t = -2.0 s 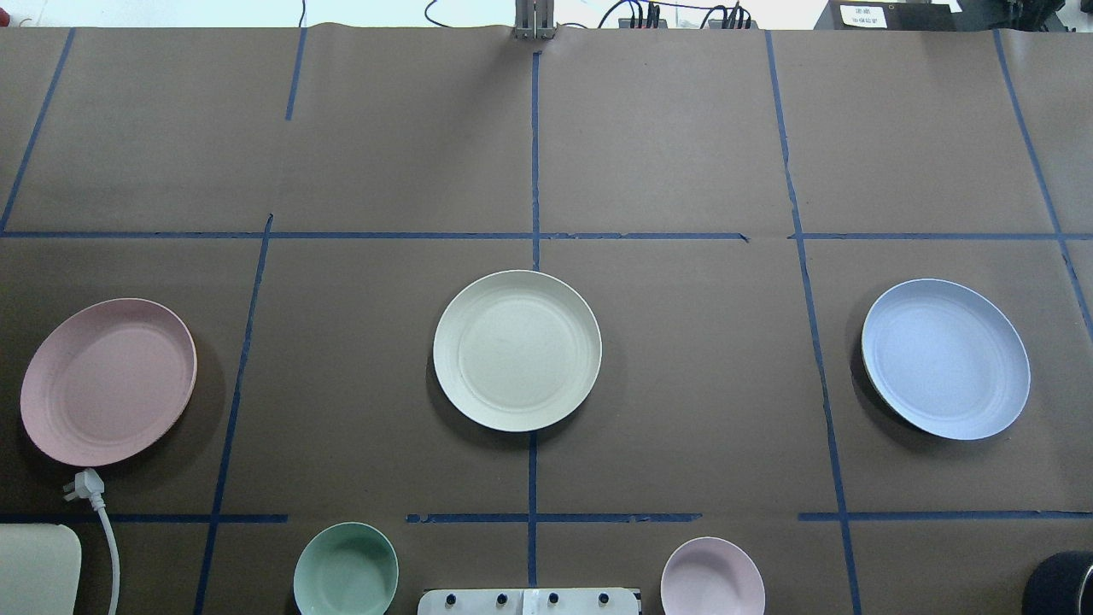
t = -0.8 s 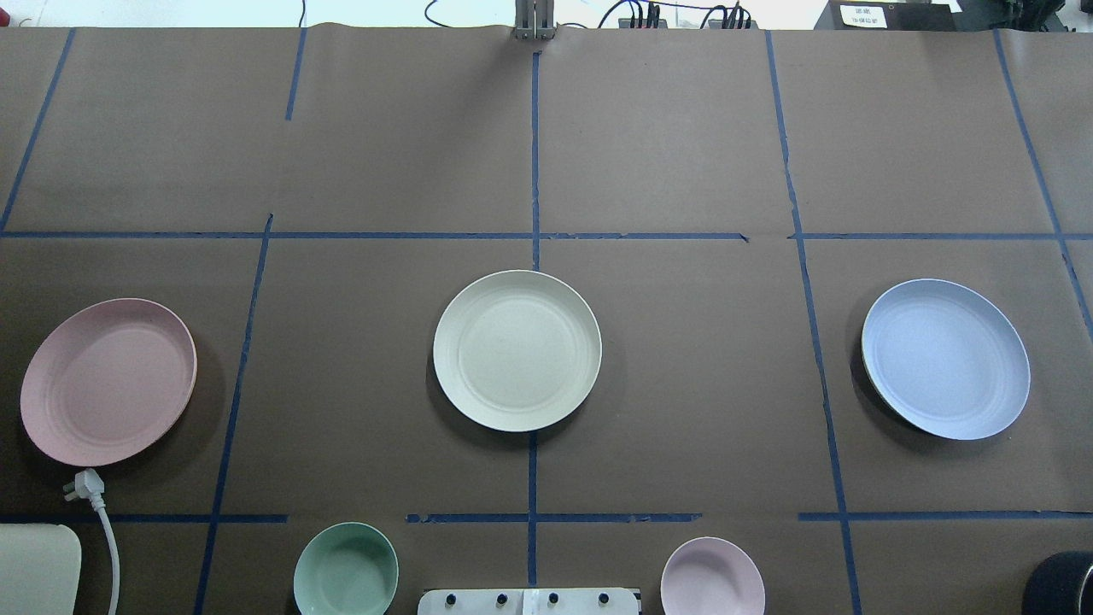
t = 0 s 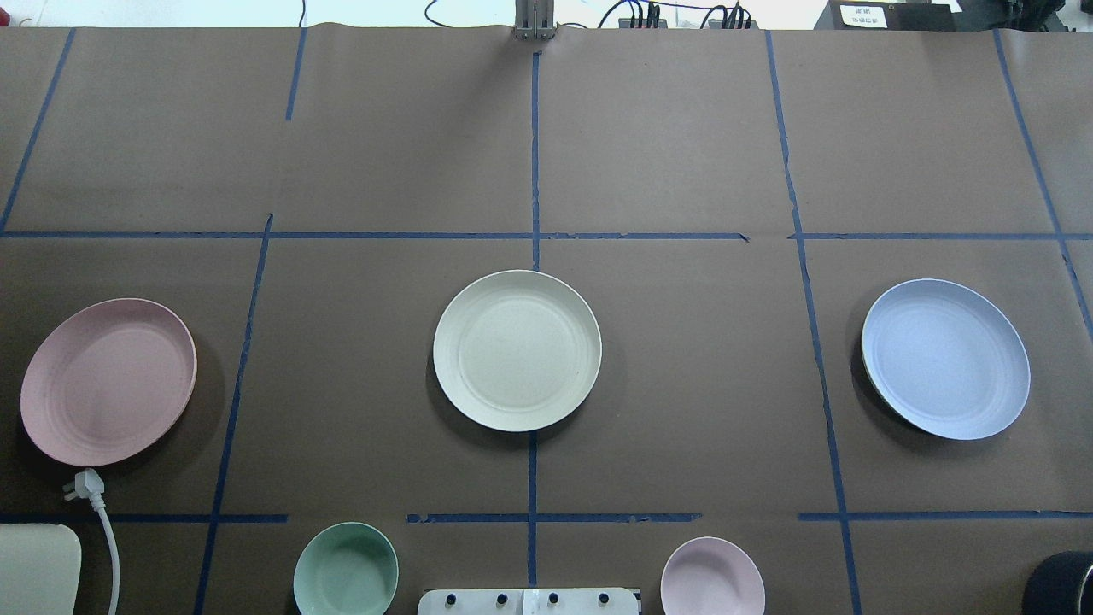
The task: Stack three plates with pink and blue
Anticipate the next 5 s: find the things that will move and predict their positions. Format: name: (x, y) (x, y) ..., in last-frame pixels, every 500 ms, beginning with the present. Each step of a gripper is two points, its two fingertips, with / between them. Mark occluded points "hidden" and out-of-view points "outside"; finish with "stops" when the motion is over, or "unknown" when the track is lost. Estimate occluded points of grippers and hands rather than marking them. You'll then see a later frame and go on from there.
pink plate: (109, 381) (109, 381) (109, 381) (110, 380) (114, 370) (153, 308) (348, 246) (411, 283) (473, 320) (521, 349) (519, 349)
robot's left gripper: outside outside/(35, 329) (18, 356)/(70, 352) (38, 363)/(60, 361) (34, 371)/(37, 371) (62, 301)/(65, 300) (269, 280)/(272, 278) (420, 358)/(423, 356) (449, 375)/(452, 373) (435, 380)/(466, 360) (399, 355)/(456, 316)
robot's right gripper: outside outside outside outside outside outside outside (1085, 217)/outside (1031, 249)/(1090, 261) (1003, 268)/(1061, 279) (983, 308)/(1043, 314)

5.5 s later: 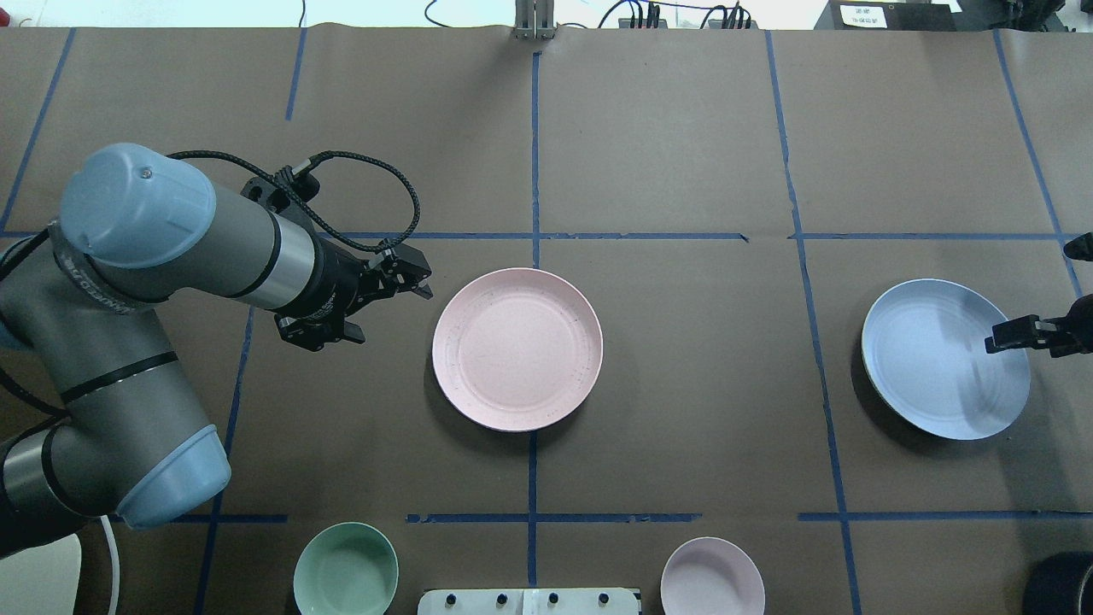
blue plate: (946, 359) (946, 359) (943, 353) (946, 330) (891, 250) (745, 228) (596, 290) (531, 322) (515, 335) (517, 347) (517, 347)
robot's left gripper: (365, 333)/(426, 293) (320, 320)/(382, 281) (198, 290)/(263, 257) outside/(55, 237) outside outside outside outside stops
robot's right gripper: (988, 343)/(1048, 347) (1001, 354)/(1045, 357) (1015, 353)/(1020, 354) (1025, 326)/(1028, 326) (985, 252)/(988, 252) (839, 215)/(842, 216) (679, 287)/(683, 288) (605, 322)/(609, 323) (594, 323)/(609, 324) (596, 307)/(652, 314) (727, 250)/(794, 246)

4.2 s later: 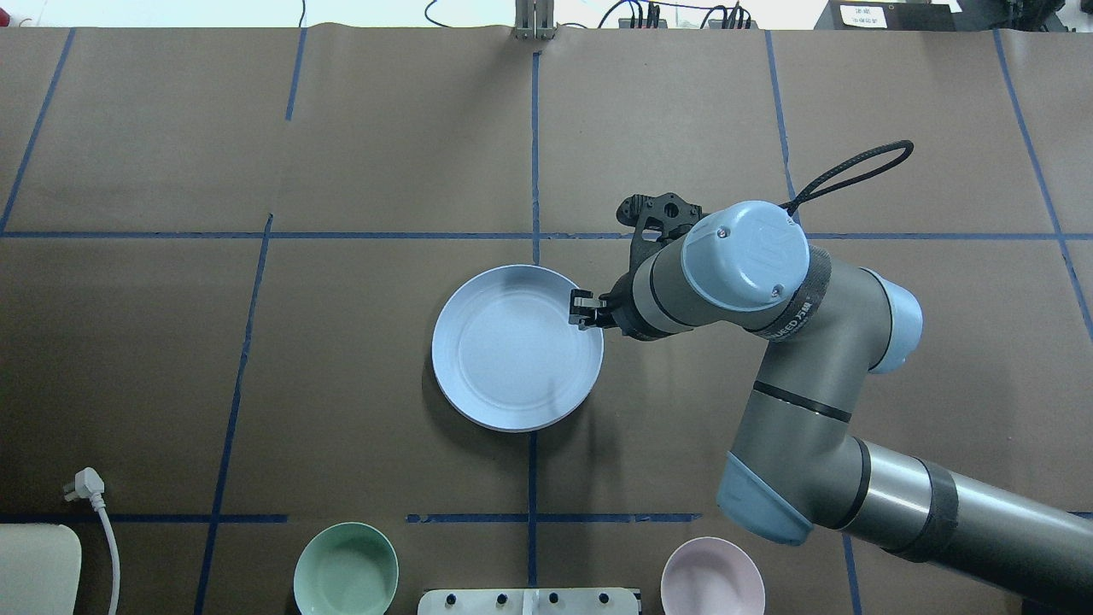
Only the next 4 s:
robot's right gripper: (586, 320)/(622, 325) (649, 284)/(715, 286) (812, 224)/(879, 217) (1006, 225)/(1070, 213) outside outside outside stops

